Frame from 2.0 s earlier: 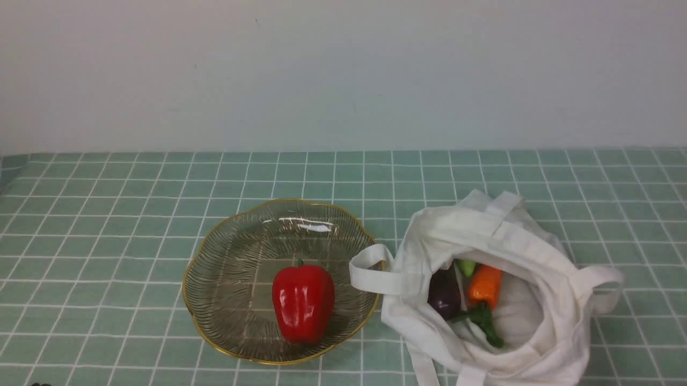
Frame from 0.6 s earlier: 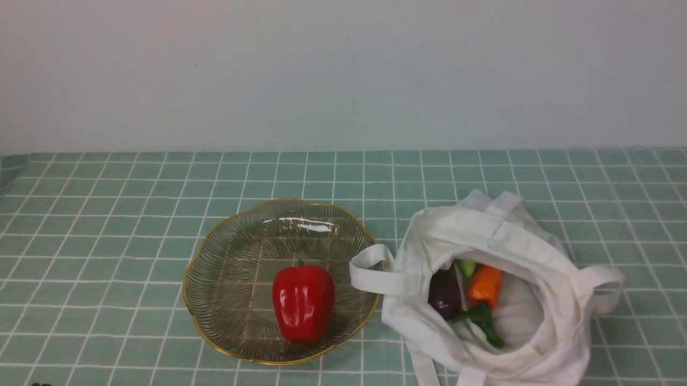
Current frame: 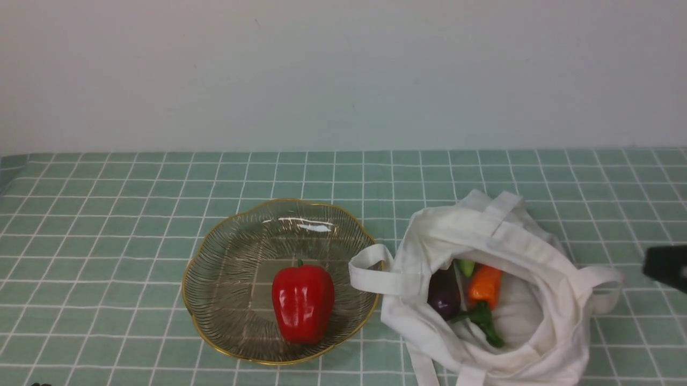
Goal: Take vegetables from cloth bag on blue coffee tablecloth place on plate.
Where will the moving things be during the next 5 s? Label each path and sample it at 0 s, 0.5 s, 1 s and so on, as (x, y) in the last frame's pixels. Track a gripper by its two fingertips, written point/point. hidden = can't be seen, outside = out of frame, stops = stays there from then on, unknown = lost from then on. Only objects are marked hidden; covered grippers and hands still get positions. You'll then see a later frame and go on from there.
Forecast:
orange carrot with green leaves: (486, 289) (486, 289) (487, 289) (489, 288) (531, 293) (516, 329) (494, 286) (505, 277) (495, 302) (468, 253) (374, 225)
white cloth bag: (489, 296) (489, 296) (491, 295) (494, 292) (500, 297) (499, 306) (491, 290) (494, 287) (497, 303) stops
dark purple eggplant: (445, 289) (445, 289) (446, 289) (450, 289) (452, 294) (453, 307) (449, 288) (451, 281) (446, 299) (444, 307) (443, 309)
light green vegetable: (466, 263) (466, 263) (466, 263) hidden (480, 269) (487, 284) hidden (482, 269) hidden hidden (487, 294)
robot's right gripper: (663, 260)/(664, 260) (514, 288)/(517, 288) (476, 296)/(514, 297) (472, 287)/(513, 292) (519, 305)/(550, 305) (513, 348)/(544, 349) (475, 315)/(503, 316) (528, 298)/(559, 294) (488, 322)/(517, 323) (467, 273)/(493, 272) (348, 225)/(372, 221)

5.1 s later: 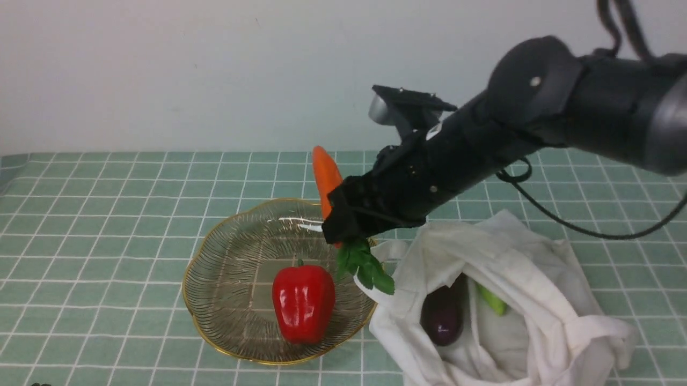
orange carrot with green leaves: (342, 220) (338, 244) (331, 256) stops
robot's right gripper: (332, 228)/(357, 224) (327, 243)/(358, 242) (382, 196)/(405, 189) outside outside outside outside outside outside stops

